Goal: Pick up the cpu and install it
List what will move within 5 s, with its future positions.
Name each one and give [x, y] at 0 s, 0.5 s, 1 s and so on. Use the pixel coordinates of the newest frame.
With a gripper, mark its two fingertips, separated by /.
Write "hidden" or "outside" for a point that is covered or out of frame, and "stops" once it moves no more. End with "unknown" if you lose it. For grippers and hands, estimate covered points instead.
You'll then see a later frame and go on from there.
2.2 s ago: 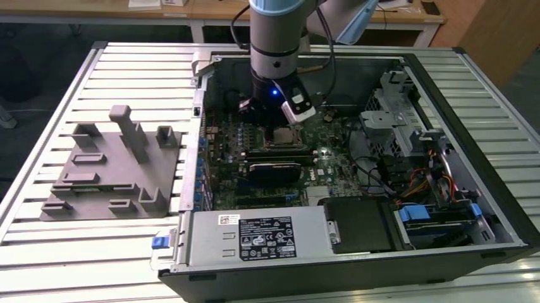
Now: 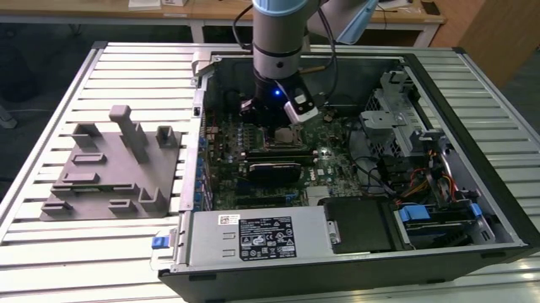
gripper: [271, 139]/[271, 139] [272, 139]/[271, 139] [272, 138]/[272, 138] [273, 138]/[272, 138] [273, 136]/[273, 136] [273, 134]/[273, 134] [274, 131]/[273, 131] [274, 131]/[274, 131] [281, 131]/[280, 131] stops

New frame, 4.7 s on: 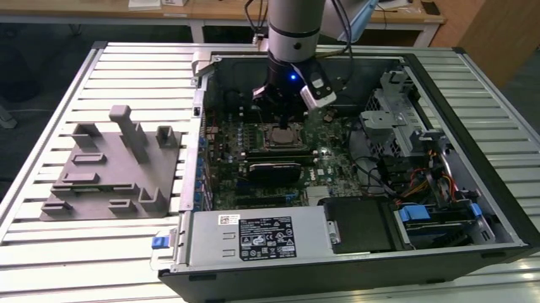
gripper: [282, 130]/[282, 130] [283, 127]/[283, 127] [283, 126]/[283, 126] [283, 126]/[283, 126] [283, 126]/[283, 126] [283, 124]/[283, 124] [284, 122]/[283, 122] stops

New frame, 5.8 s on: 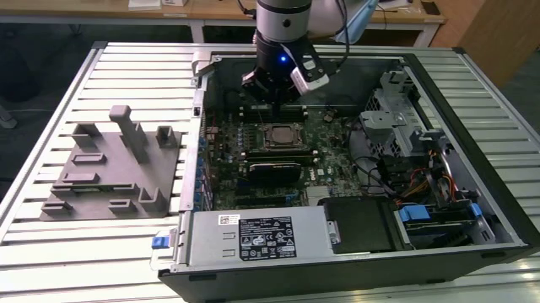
gripper: [276, 119]/[276, 119] [272, 119]/[272, 119] [268, 119]/[267, 119] [264, 119]/[263, 119] [259, 119]/[259, 119] [255, 119]/[255, 119] [251, 119]/[251, 119] [250, 119]/[250, 119] [250, 116]/[250, 116] stops

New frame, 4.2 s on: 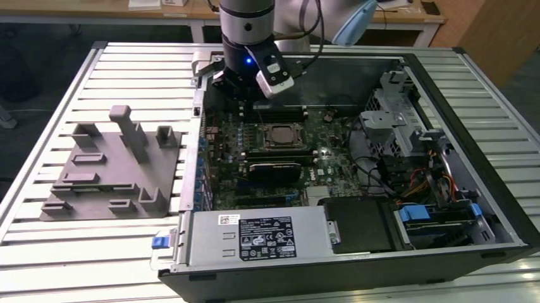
metal CPU socket lever: [258, 115] [258, 115] [258, 115] [258, 115] [258, 115] [259, 115] [260, 114] [261, 114] [268, 115] [275, 116] [278, 117]
gripper: [250, 115]/[250, 115] [250, 114]/[250, 114] [250, 113]/[250, 113] [250, 114]/[250, 114] [250, 114]/[250, 114] [250, 113]/[250, 113] [250, 112]/[250, 112] [254, 112]/[253, 112] [261, 112]/[260, 112] [268, 112]/[268, 112] [276, 112]/[276, 112]

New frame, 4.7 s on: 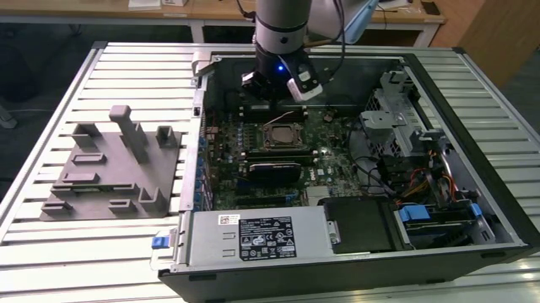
gripper: [271, 112]/[271, 112] [278, 112]/[277, 112] [278, 112]/[278, 112] [279, 113]/[279, 113] [281, 114]/[280, 114] [281, 115]/[281, 115] stops

